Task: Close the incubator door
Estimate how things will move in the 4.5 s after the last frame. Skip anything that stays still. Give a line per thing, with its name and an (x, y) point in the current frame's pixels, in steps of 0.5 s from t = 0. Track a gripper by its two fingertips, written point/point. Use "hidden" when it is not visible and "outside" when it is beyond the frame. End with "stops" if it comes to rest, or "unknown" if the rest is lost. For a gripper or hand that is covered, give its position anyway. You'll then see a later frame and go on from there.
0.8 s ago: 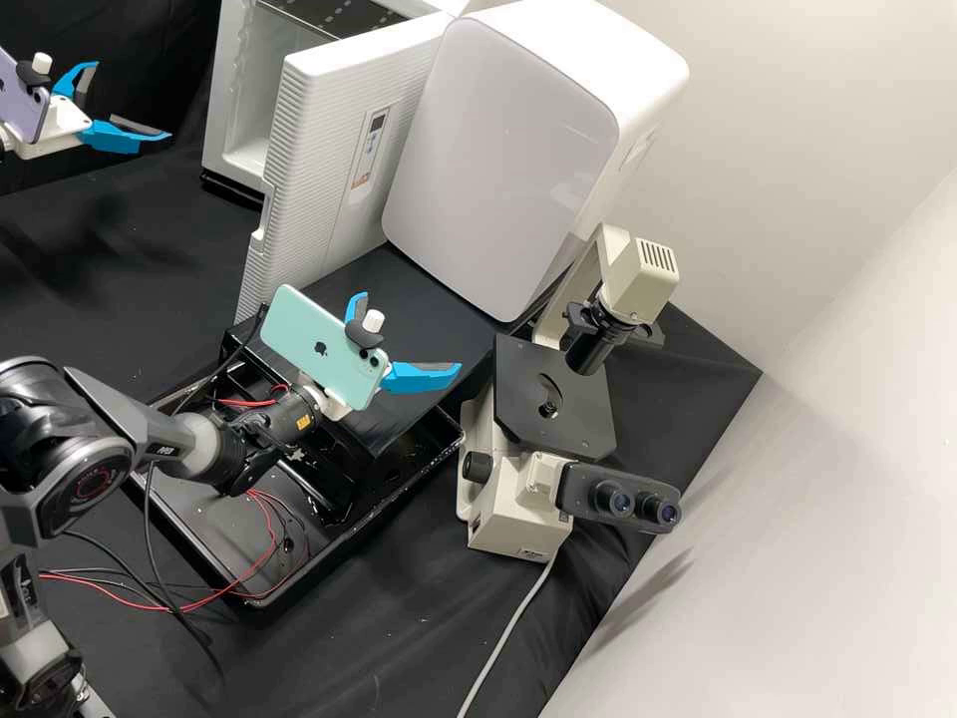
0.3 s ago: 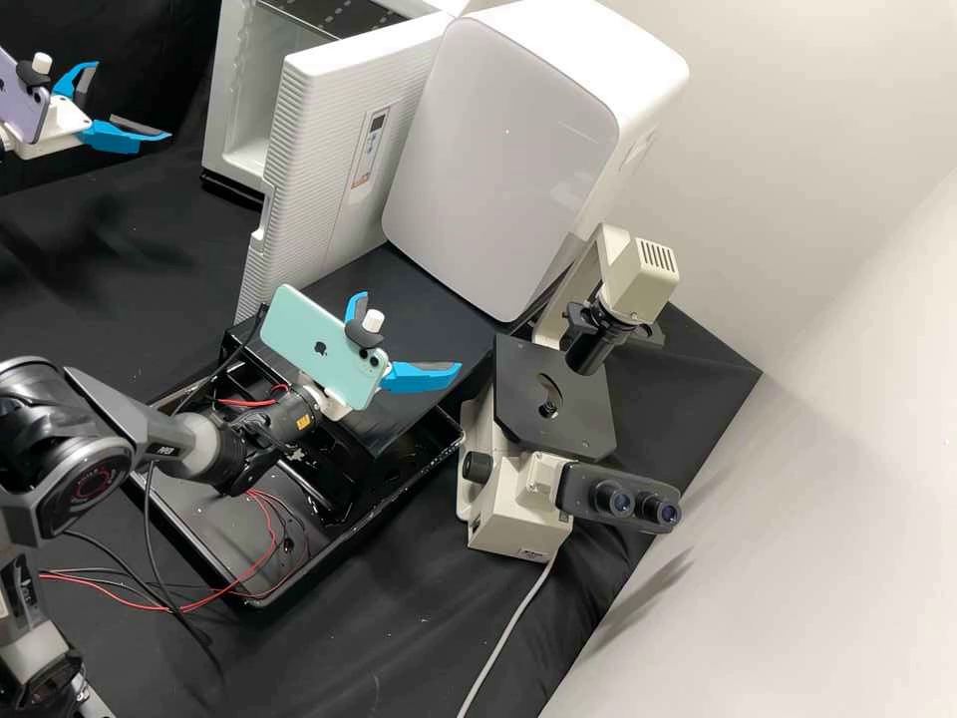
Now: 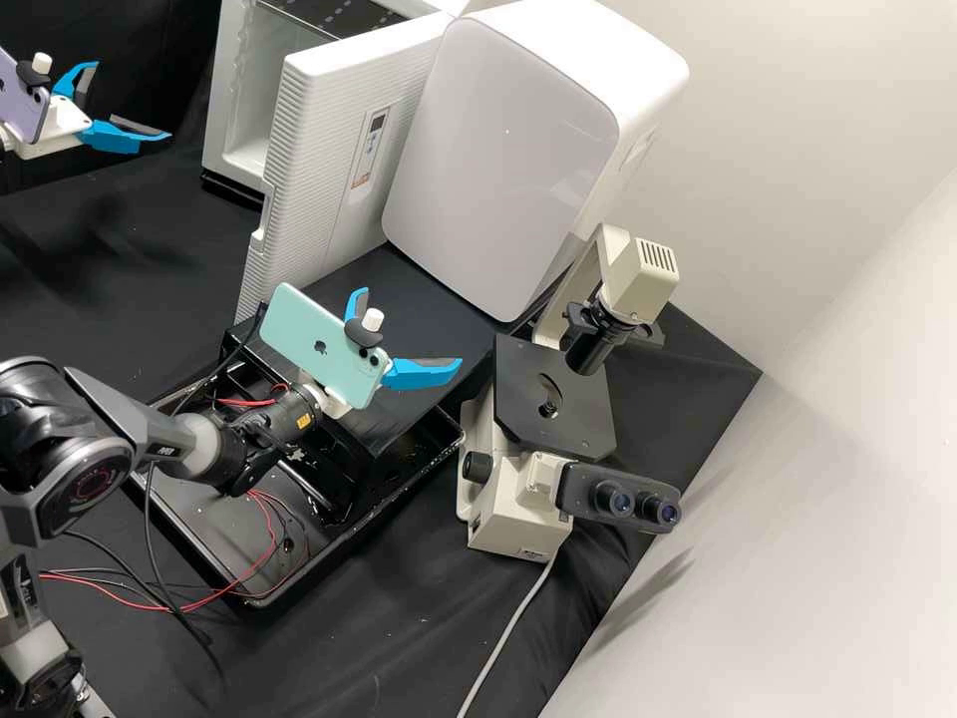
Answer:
white ribbed incubator door: (338, 162) (338, 162) (338, 162) (338, 162) (338, 162) (311, 138) (309, 111) stops
right gripper: (368, 287)/(462, 359) (402, 203)/(492, 257) (416, 147)/(486, 176) (410, 124)/(459, 140) (410, 108)/(443, 120) (342, 28)/(359, 34) (341, 23)/(350, 27) (342, 24)/(350, 27) (338, 49)/(345, 52) (320, 90)/(327, 93)

